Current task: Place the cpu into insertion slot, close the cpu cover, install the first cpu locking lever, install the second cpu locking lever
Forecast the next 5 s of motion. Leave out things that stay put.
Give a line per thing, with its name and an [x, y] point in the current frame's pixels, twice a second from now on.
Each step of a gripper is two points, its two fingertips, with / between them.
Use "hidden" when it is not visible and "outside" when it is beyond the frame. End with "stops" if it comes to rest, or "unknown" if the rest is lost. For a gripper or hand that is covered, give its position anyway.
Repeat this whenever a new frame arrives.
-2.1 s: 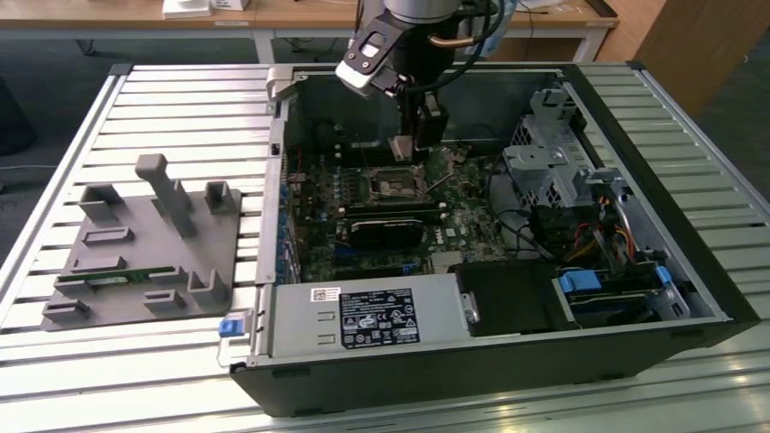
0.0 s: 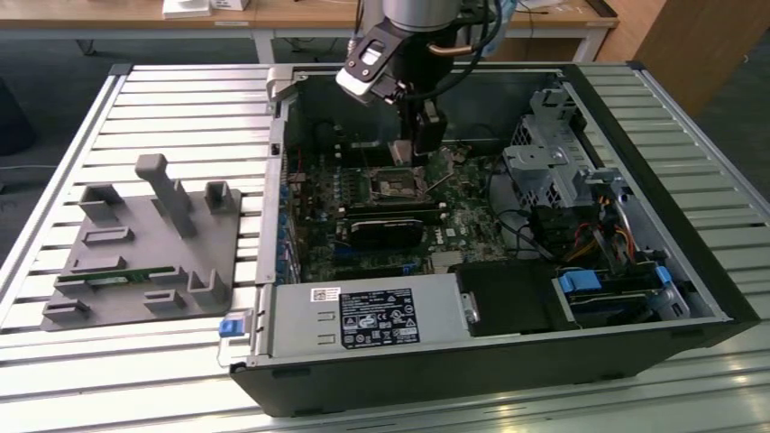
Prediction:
cpu chip: [404, 152] [404, 153] [404, 155] [403, 157] [403, 159] [403, 160] [402, 162] [402, 163] stops
gripper: [417, 174]/[408, 152] [417, 175]/[408, 153] [417, 178]/[408, 155] [416, 181]/[408, 159] [416, 183]/[407, 161] [416, 186]/[407, 164] [415, 187]/[407, 165] [413, 186]/[406, 165] stops

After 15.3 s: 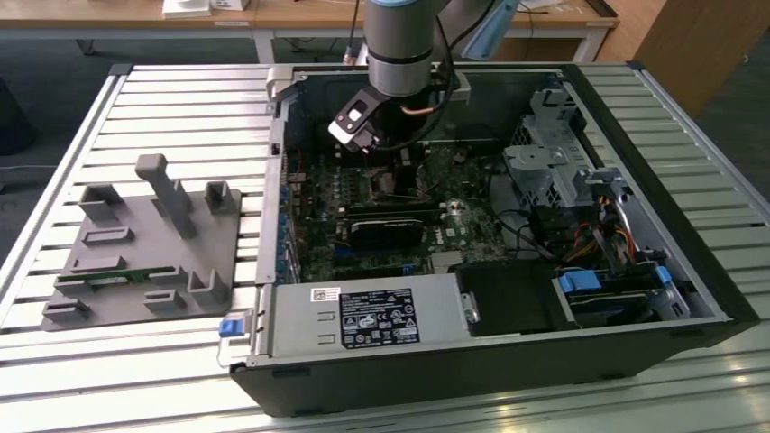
gripper: [399, 204]/[394, 180] [399, 203]/[395, 180] [400, 200]/[395, 176] [399, 195]/[396, 177] [399, 192]/[397, 182] [398, 188]/[398, 187] [398, 188]/[398, 187] [398, 188]/[398, 187] [398, 187]/[398, 186] stops

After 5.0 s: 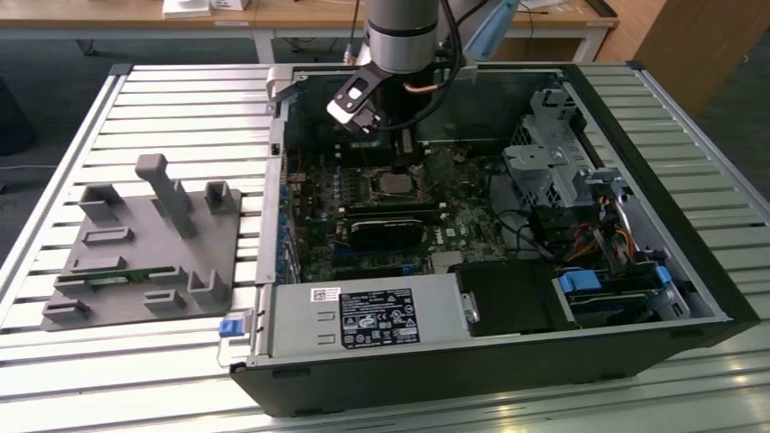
gripper: [399, 181]/[399, 180] [400, 175]/[399, 174] [400, 168]/[400, 167] [401, 164]/[401, 163] [402, 167]/[402, 166] [402, 167]/[402, 166] [403, 167]/[403, 166] [404, 167]/[403, 166] [404, 167]/[404, 166] [406, 167]/[405, 166] [411, 166]/[411, 165]

